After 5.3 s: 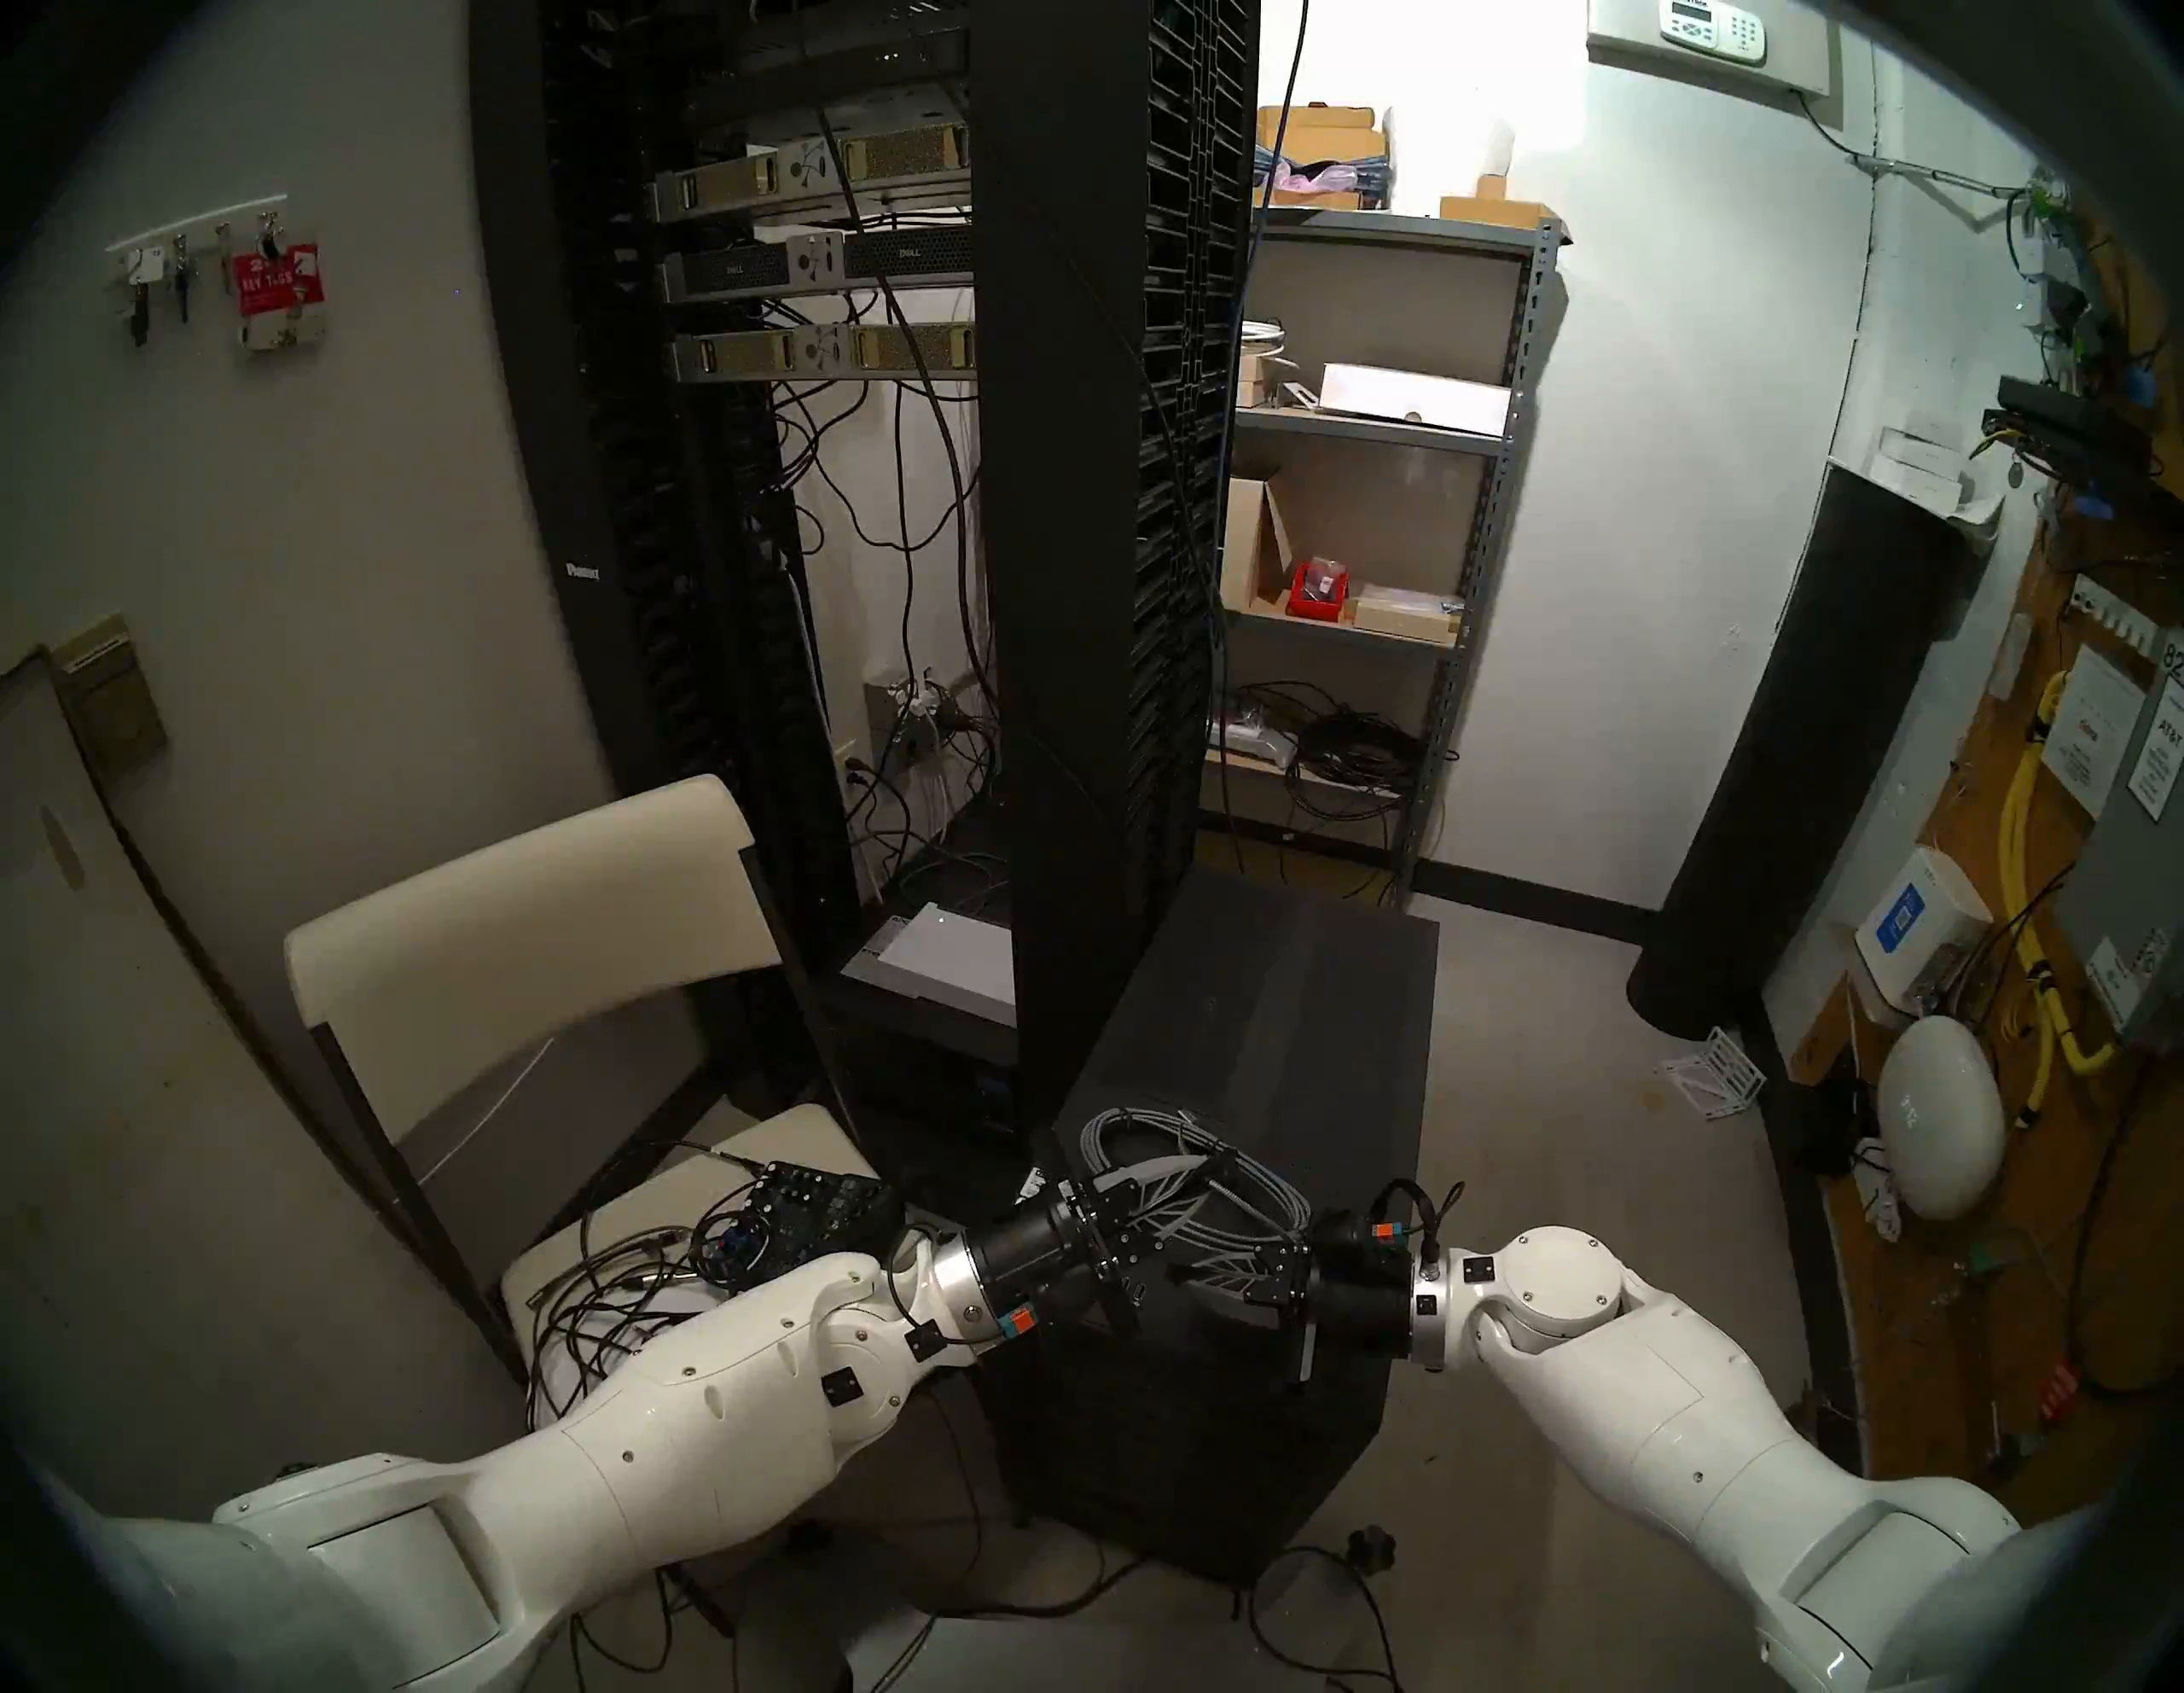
robot's left gripper: (1214, 1162)/(1217, 1168) (1188, 1192)/(1192, 1198) (1195, 1199)/(1198, 1205) (1198, 1174)/(1201, 1179) (1177, 1197)/(1180, 1201) (1174, 1196)/(1178, 1199) (1178, 1201)/(1182, 1204) (1181, 1191)/(1185, 1194) (1173, 1198)/(1177, 1201) (1167, 1203)/(1171, 1207) (1178, 1216)/(1182, 1219)
robot's right gripper: (1181, 1275)/(1180, 1277) (1198, 1225)/(1196, 1228) (1208, 1206)/(1207, 1209) (1212, 1206)/(1210, 1209) (1212, 1206)/(1211, 1209) (1197, 1202)/(1194, 1210) (1209, 1211)/(1200, 1235) (1217, 1209)/(1206, 1234) (1216, 1177)/(1189, 1232) (1202, 1168)/(1185, 1205) (1197, 1164)/(1174, 1214)

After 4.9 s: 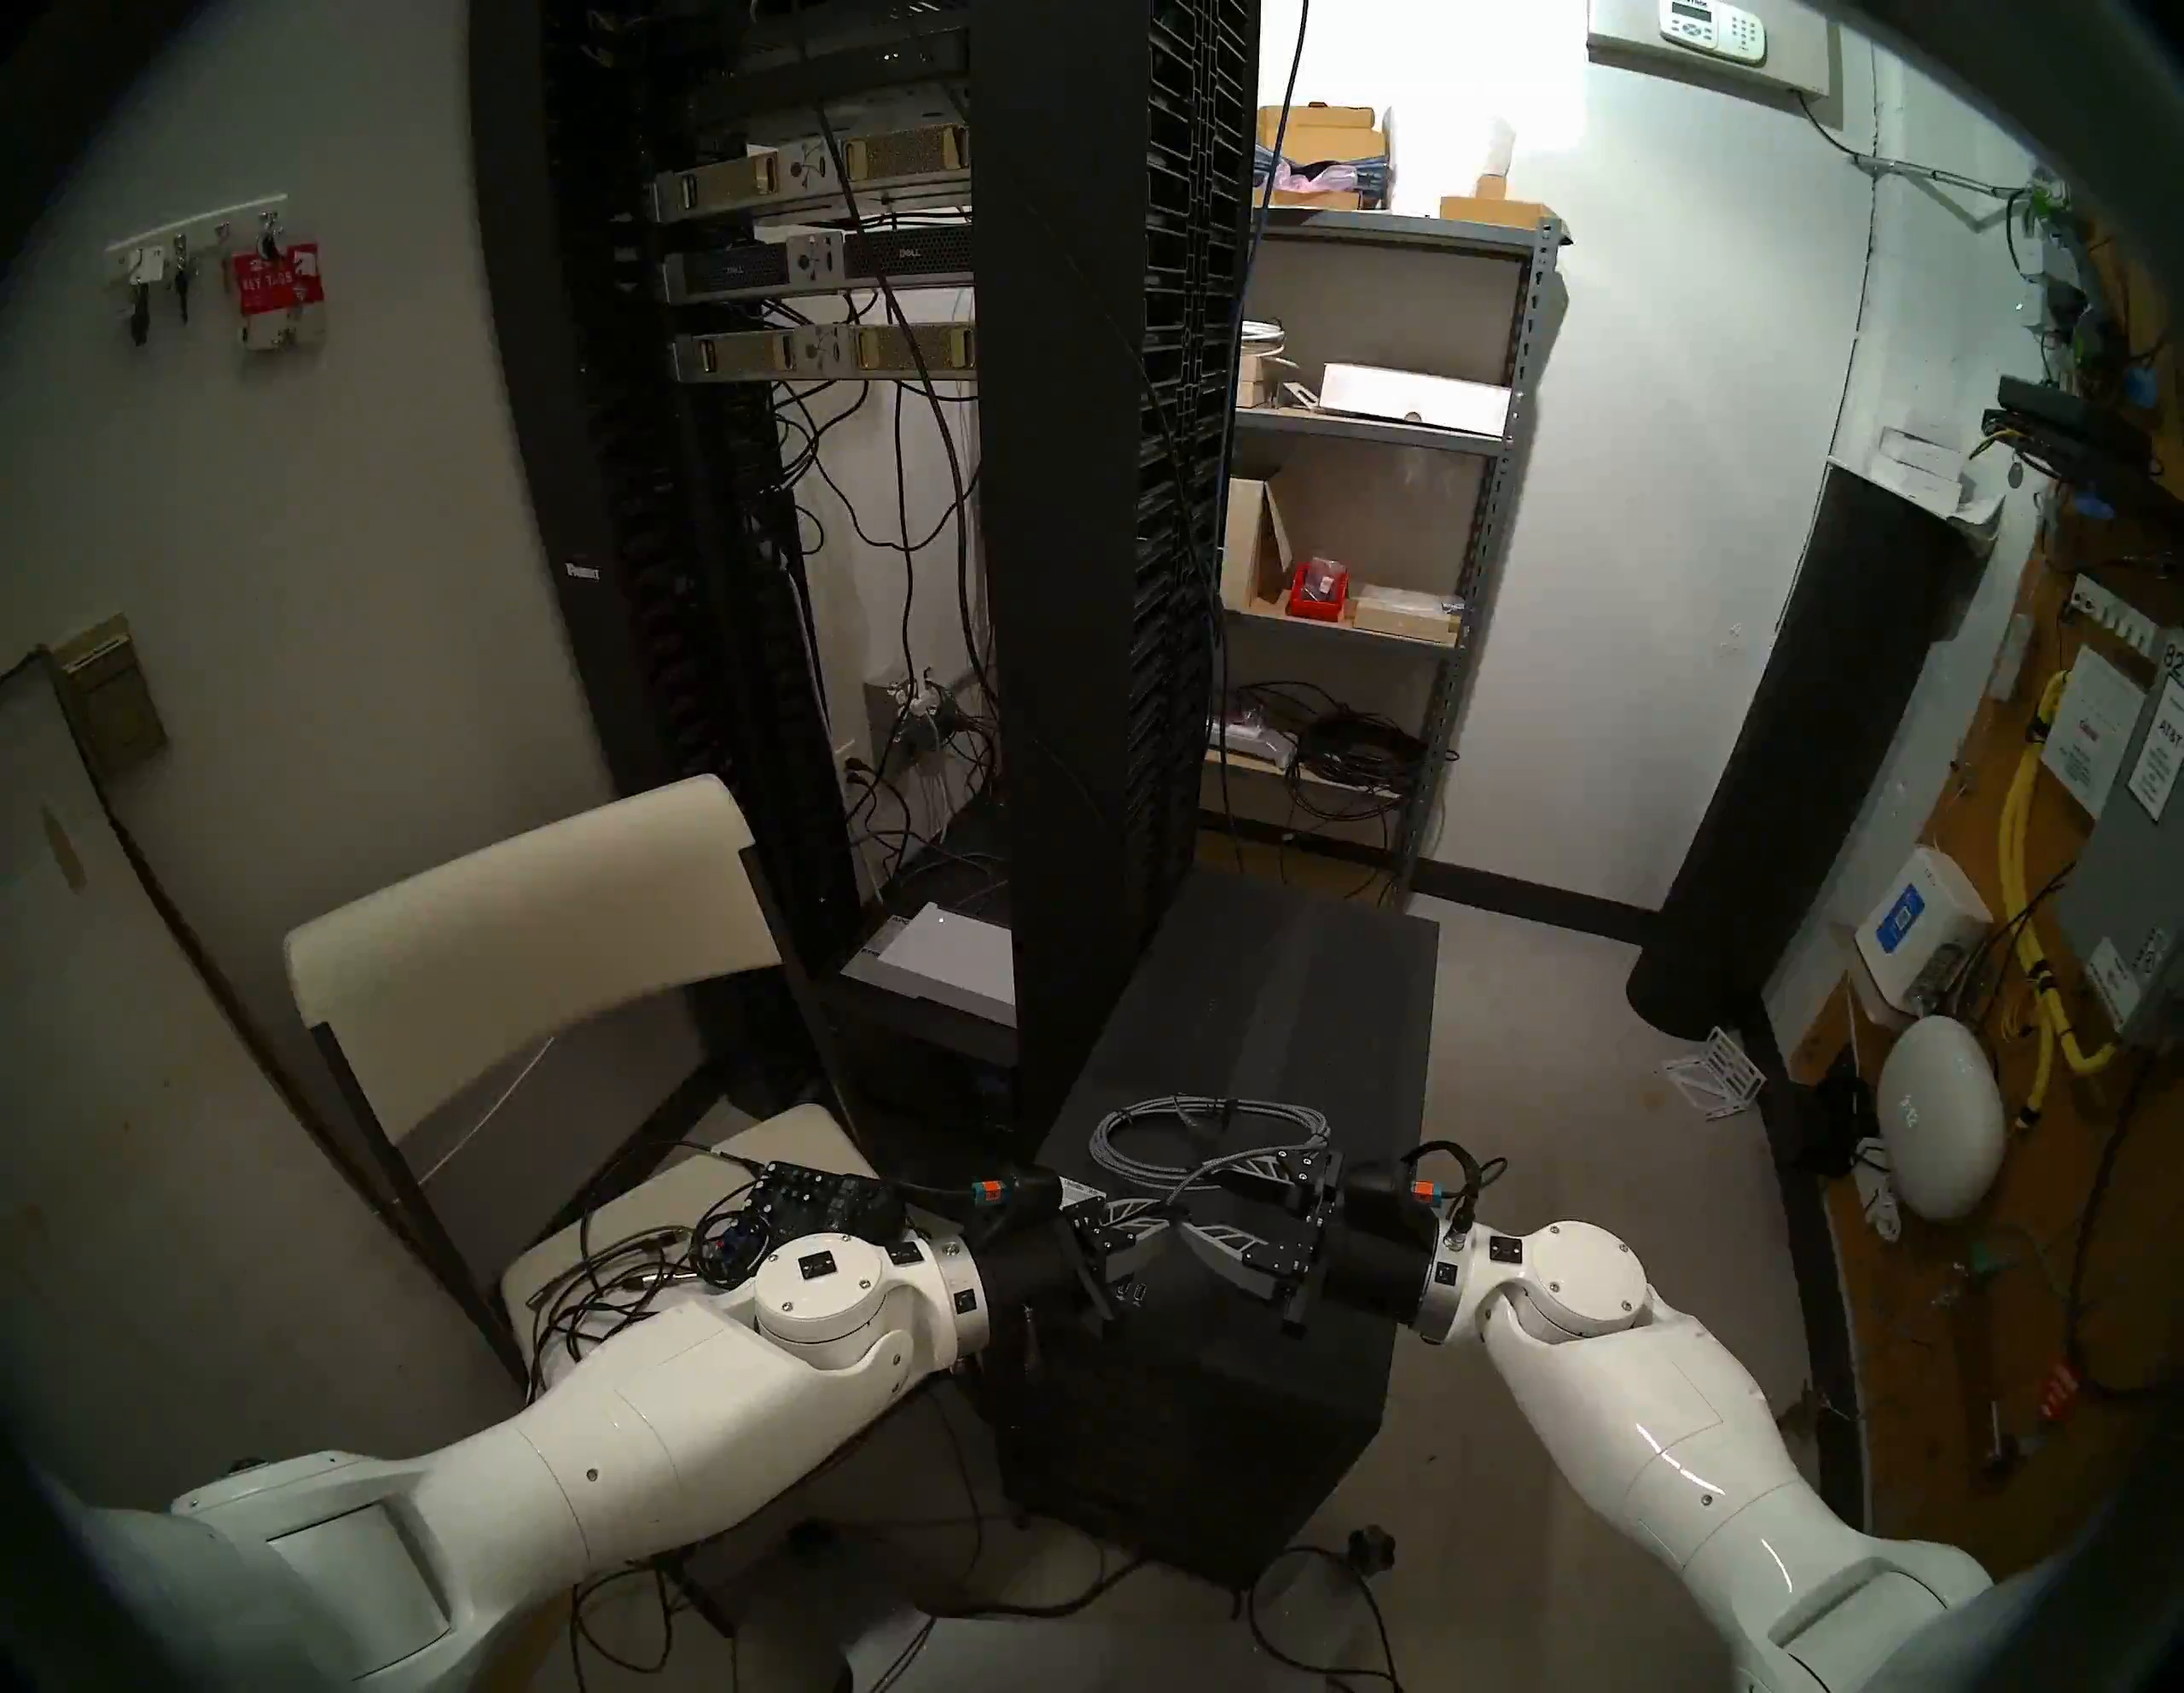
robot's left gripper: (1176, 1211)/(1180, 1215) (1180, 1225)/(1184, 1228) (1181, 1225)/(1185, 1228) (1171, 1243)/(1175, 1247) (1160, 1257)/(1163, 1261) stops
robot's right gripper: (1197, 1165)/(1177, 1211) (1182, 1188)/(1168, 1218) (1177, 1200)/(1164, 1230) (1165, 1225)/(1163, 1232) (1153, 1246)/(1152, 1249) stops

